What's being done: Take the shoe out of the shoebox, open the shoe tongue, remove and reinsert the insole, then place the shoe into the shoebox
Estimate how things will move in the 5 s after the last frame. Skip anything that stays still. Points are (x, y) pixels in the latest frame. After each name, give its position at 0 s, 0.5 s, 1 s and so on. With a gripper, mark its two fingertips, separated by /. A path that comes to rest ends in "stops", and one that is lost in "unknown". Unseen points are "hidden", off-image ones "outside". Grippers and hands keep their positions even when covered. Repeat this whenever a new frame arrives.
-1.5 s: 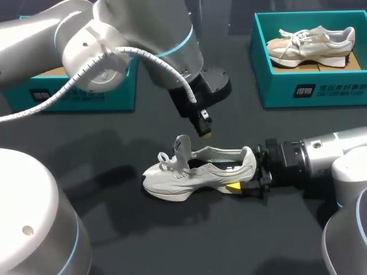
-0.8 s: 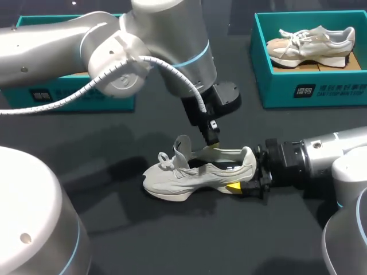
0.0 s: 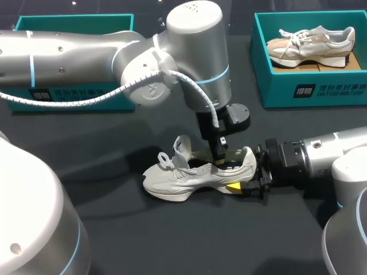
black and blue insole: (204, 169) (204, 170) (204, 170) (204, 169) (204, 168) (203, 167) (203, 164) (204, 161) (213, 158) stops
robot's left gripper: (220, 163)/(220, 163) (213, 173)/(213, 173) (208, 175)/(208, 181) (210, 175)/(211, 185) (210, 175)/(210, 176) (208, 171)/(209, 172) (201, 167)/(201, 168) (204, 161)/(204, 162) (218, 156)/(218, 157) (221, 148)/(224, 159) (224, 152)/(227, 165)

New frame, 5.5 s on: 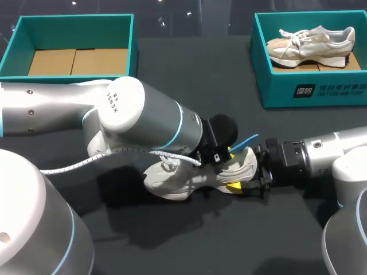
black and blue insole: (215, 159) (217, 155) (218, 154) (227, 149) (235, 127) (237, 115) (234, 97) (218, 84) (204, 86) (191, 96) (177, 105)
robot's left gripper: (230, 156)/(231, 157) (233, 148)/(234, 150) (230, 148)/(233, 157) (239, 146)/(240, 147) (254, 122)/(255, 123) (246, 117)/(247, 118) (252, 80)/(253, 81) (231, 77)/(231, 78) (209, 74)/(210, 75) (198, 81)/(198, 82) (180, 92)/(180, 93)

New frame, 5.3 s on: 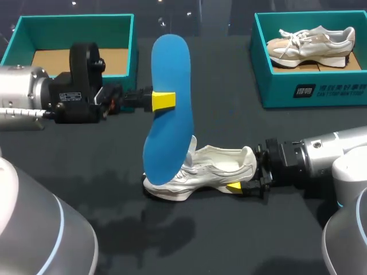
robot's right gripper: (227, 187)/(225, 164) (233, 187)/(231, 162) (239, 181)/(237, 158) (237, 179)/(236, 156) (238, 179)/(237, 156) (236, 175)/(238, 151) (232, 173)/(234, 149) (223, 161)/(225, 137) (216, 160)/(218, 139) (216, 164)/(217, 150) (215, 165)/(215, 159)

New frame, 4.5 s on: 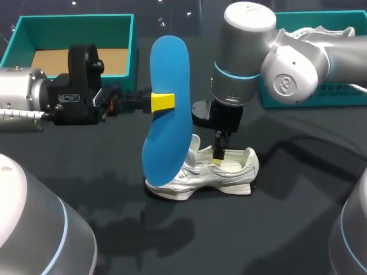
white sneaker: (201, 173) (201, 172) (202, 166) (202, 163) (200, 160) (198, 159) (198, 161) (201, 165) stops
black and blue insole: (168, 112) (168, 112) (168, 112) (168, 112) (168, 112) (168, 112) (168, 112) (168, 112) (168, 112) (168, 112) (167, 103)
robot's right gripper: (216, 164)/(217, 150) (215, 165)/(215, 159) (214, 163)/(214, 162) (213, 159)/(214, 159) (213, 160)/(214, 159) (208, 160)/(209, 160) (208, 167)/(209, 166) (211, 171)/(212, 171) (204, 170)/(218, 169) (199, 159)/(226, 160) (201, 150)/(226, 151)

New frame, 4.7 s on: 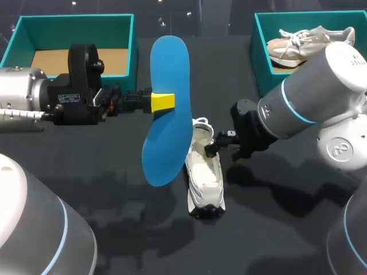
black and blue insole: (168, 112) (166, 97) (165, 81) (168, 79) (176, 84) (184, 85) (190, 87) (196, 93) (204, 98) (208, 99) (210, 101)
robot's left gripper: (174, 100)/(174, 100) (169, 88)/(169, 89) (166, 78)/(166, 80) (172, 85)/(172, 88) (176, 89)/(176, 91) (184, 100)/(184, 101) (191, 98)/(191, 99) (198, 107)/(198, 108) (209, 110)/(209, 112) (214, 111)/(213, 113) (215, 113)/(215, 114)
robot's right gripper: (204, 160)/(230, 160) (206, 145)/(229, 147) (224, 125)/(240, 131) (228, 109)/(238, 123) (230, 101)/(238, 118) (232, 86)/(237, 107) (229, 85)/(234, 106) (218, 77)/(223, 99) (208, 82)/(213, 103) (208, 92)/(210, 103) (208, 95)/(209, 103)

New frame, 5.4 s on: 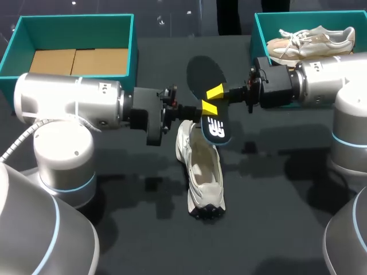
black and blue insole: (210, 100) (212, 105) (210, 113) (208, 113) (203, 119) stops
robot's left gripper: (216, 113)/(216, 114) (205, 96)/(201, 110) (181, 77)/(170, 101) (179, 72)/(166, 95) (186, 48)/(162, 72) (199, 44)/(168, 62) (212, 48)/(175, 61) (215, 55)/(176, 62) (219, 46)/(179, 57) (193, 49)/(156, 68) (178, 63)/(146, 86)
robot's right gripper: (206, 97)/(207, 99) (207, 100)/(207, 102) (205, 109)/(205, 110) (204, 109)/(204, 110) (199, 114)/(199, 116) stops

